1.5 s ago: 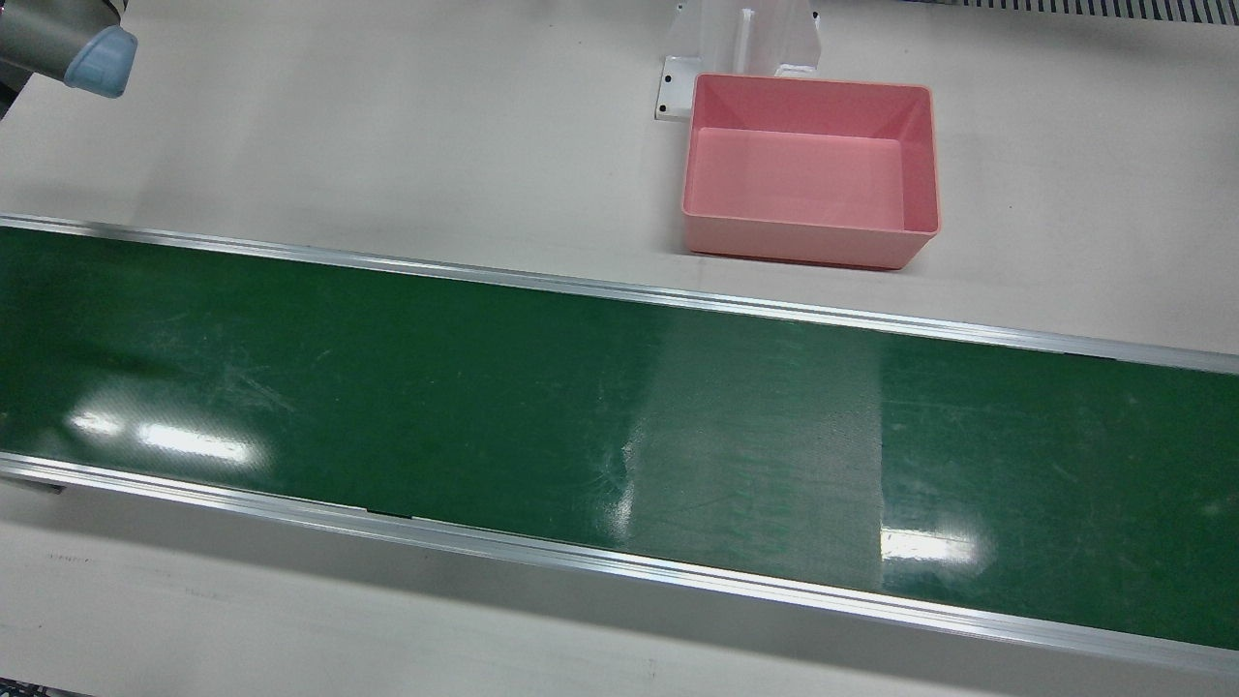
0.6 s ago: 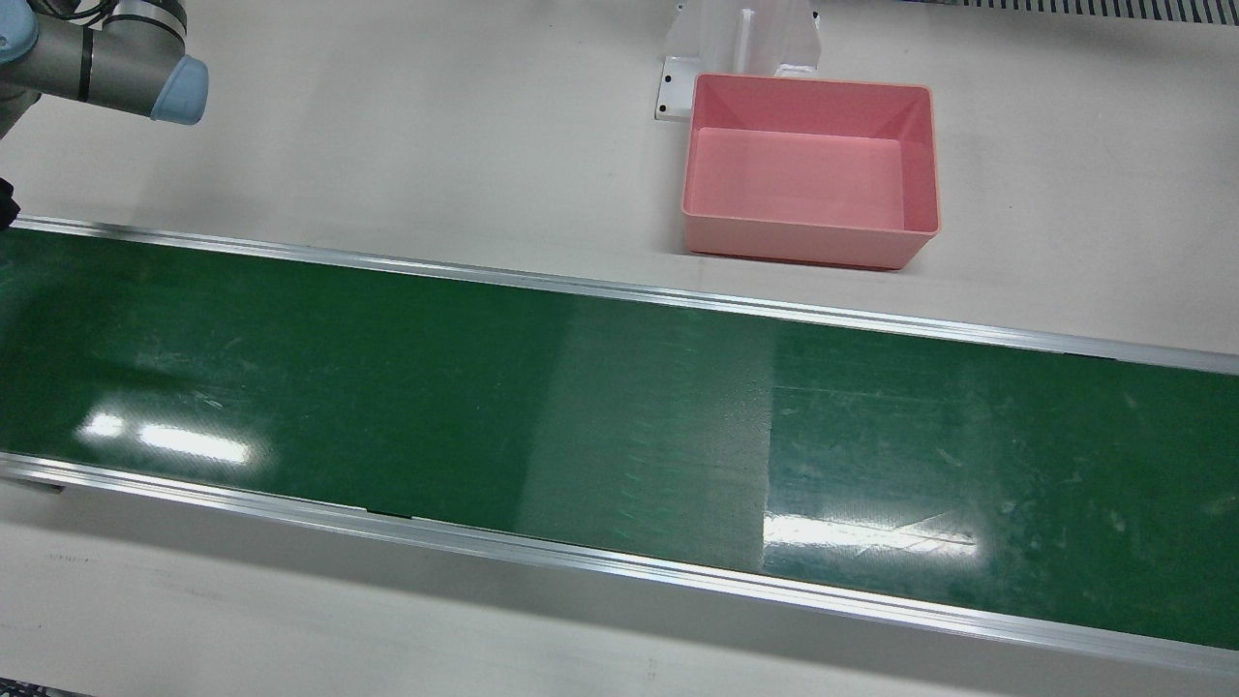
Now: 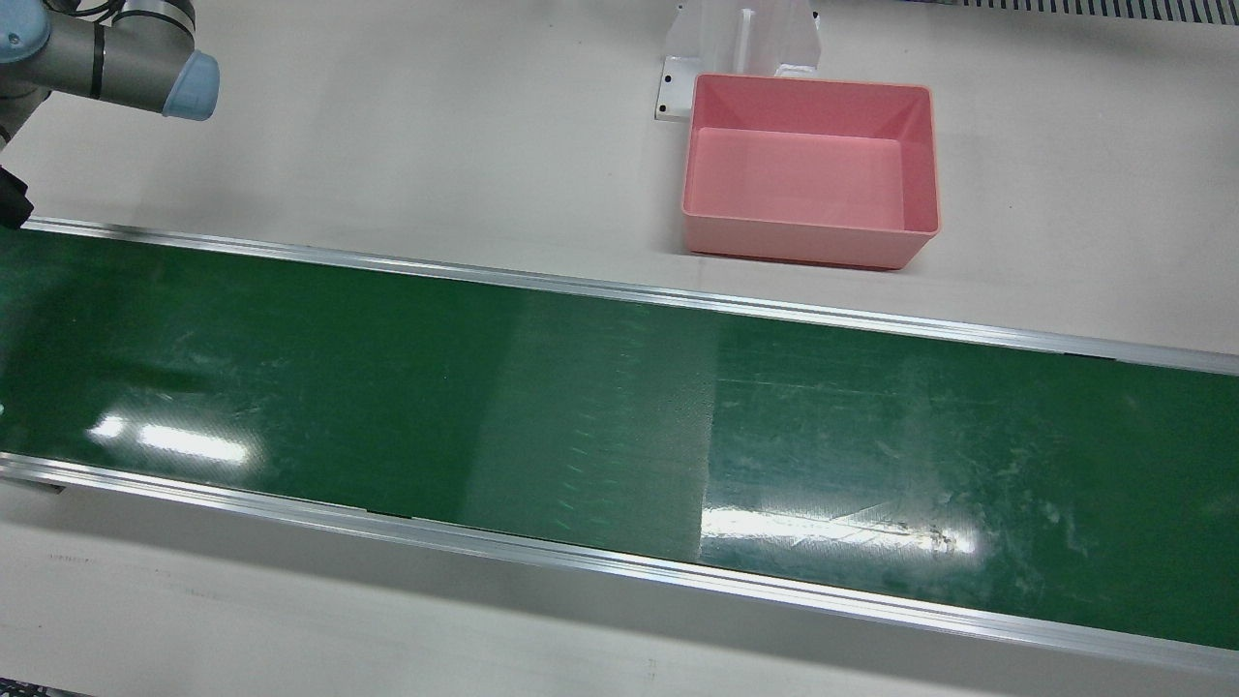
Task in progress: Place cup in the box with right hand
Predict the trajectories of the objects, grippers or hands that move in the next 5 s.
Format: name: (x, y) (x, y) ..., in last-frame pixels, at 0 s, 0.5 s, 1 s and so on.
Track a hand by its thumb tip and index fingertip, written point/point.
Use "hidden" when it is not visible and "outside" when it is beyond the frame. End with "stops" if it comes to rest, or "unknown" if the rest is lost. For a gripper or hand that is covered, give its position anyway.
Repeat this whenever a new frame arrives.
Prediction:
light blue plastic cup: hidden hidden hidden (1198, 523) (1130, 512) (1055, 500) (952, 484) (861, 471) (781, 460) (704, 449) (625, 438)
five-fingered robot hand: outside outside outside (159, 292)/(106, 422) (166, 297)/(104, 436) (174, 302)/(101, 449) (175, 303)/(108, 442) (182, 313)/(108, 446) (185, 314)/(111, 447) (193, 314)/(120, 449) (205, 315)/(135, 452)

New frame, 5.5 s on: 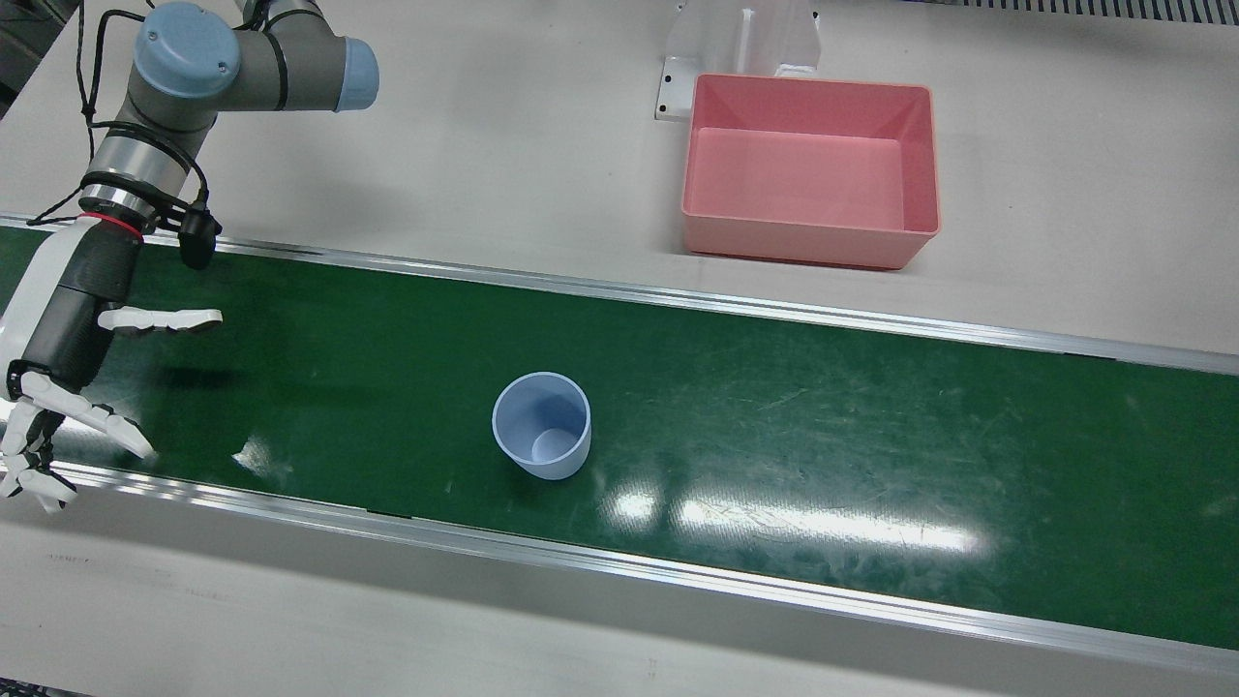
light blue plastic cup: (542, 426) (467, 416) (393, 405) (321, 396) (265, 390) (209, 383) (160, 377) (125, 372) (261, 294) (470, 186) (678, 79)
five-fingered robot hand: (219, 316)/(151, 455) (236, 316)/(170, 452) (253, 316)/(189, 448) (265, 316)/(203, 446) (255, 318)/(188, 448) (245, 320)/(174, 450) (226, 327)/(151, 449) (194, 342)/(112, 442) (318, 263)/(262, 356) (508, 145)/(490, 238) (698, 27)/(718, 120)

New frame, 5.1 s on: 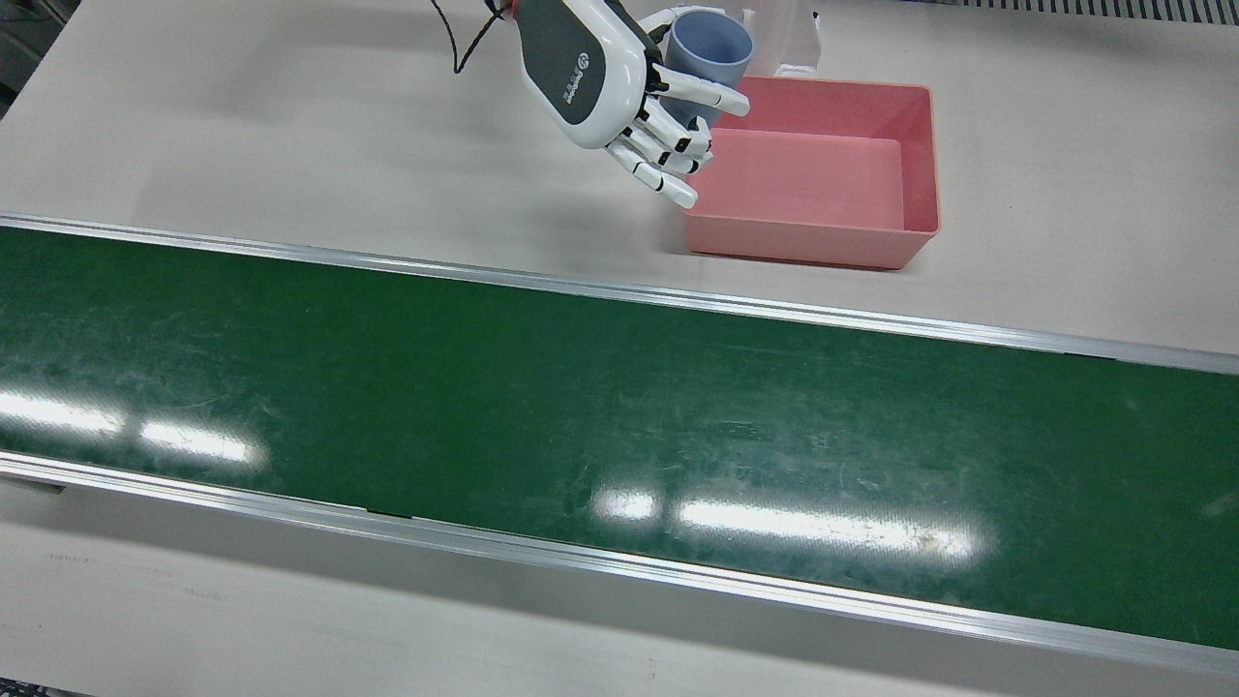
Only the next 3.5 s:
light blue plastic cup: (703, 66) (745, 75) (791, 97) (838, 126) (861, 147) (856, 159) stops
five-fingered robot hand: (720, 14)/(745, 107) (765, 20)/(785, 119) (770, 17)/(791, 123) (745, 7)/(772, 122) (634, 54)/(660, 160) (428, 164)/(444, 240) outside outside

